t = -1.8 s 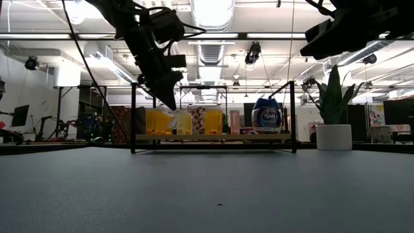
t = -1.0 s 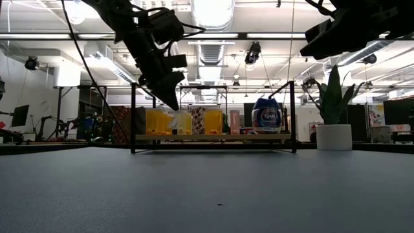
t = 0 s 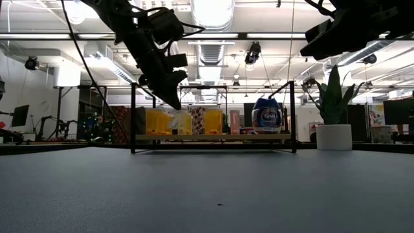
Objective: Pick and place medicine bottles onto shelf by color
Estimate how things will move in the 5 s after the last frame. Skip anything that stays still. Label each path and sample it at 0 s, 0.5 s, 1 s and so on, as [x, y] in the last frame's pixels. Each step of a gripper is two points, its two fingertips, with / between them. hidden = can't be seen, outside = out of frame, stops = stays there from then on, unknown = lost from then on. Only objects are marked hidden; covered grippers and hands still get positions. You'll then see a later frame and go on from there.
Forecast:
robot's left gripper: [178, 110]/[178, 110] [179, 103]/[180, 104] [175, 110]/[175, 111] [175, 110]/[175, 111] [174, 113]/[175, 113] [187, 90]/[187, 90] [162, 72]/[162, 72] [147, 83]/[147, 83] [156, 64]/[156, 64] [147, 37]/[147, 37] [142, 37]/[142, 37]
robot's right gripper: [302, 54]/[302, 54] [302, 54]/[302, 54] [303, 55]/[303, 55] [303, 55]/[303, 55] [303, 55]/[303, 55] [303, 55]/[303, 55] [305, 60]/[305, 60] [269, 46]/[269, 46] [218, 55]/[218, 55] [188, 88]/[188, 88] [190, 114]/[190, 114]

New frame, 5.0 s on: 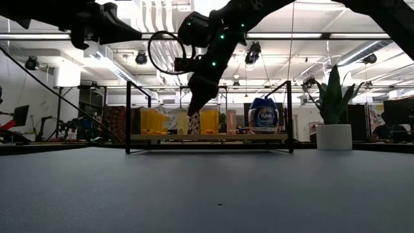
robot's left gripper: [142, 36]/[142, 36] [143, 38]/[142, 38] [143, 38]/[143, 38] [143, 38]/[143, 38] [143, 38]/[143, 38] [143, 38]/[143, 38] [157, 27]/[157, 27] [159, 25]/[159, 25] [125, 25]/[125, 24] [116, 45]/[115, 45] [107, 39]/[107, 39]
robot's right gripper: [190, 114]/[190, 114] [186, 112]/[186, 112] [187, 113]/[187, 113] [186, 112]/[186, 112] [185, 117]/[185, 117] [186, 112]/[186, 112] [206, 74]/[206, 74] [244, 60]/[244, 60] [272, 51]/[272, 51] [299, 34]/[299, 34] outside

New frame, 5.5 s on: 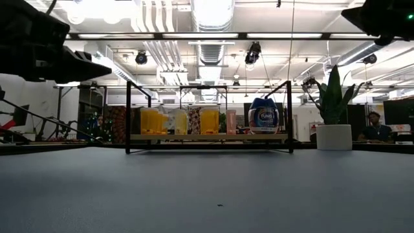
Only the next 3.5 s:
robot's left gripper: [110, 79]/[110, 79] [109, 95]/[109, 95] [107, 107]/[107, 107] [105, 118]/[104, 118] [100, 131]/[100, 132] [93, 147]/[93, 147] [91, 155]/[90, 156] [93, 156]/[93, 157]
robot's right gripper: [330, 21]/[330, 21] [315, 77]/[315, 77] stops

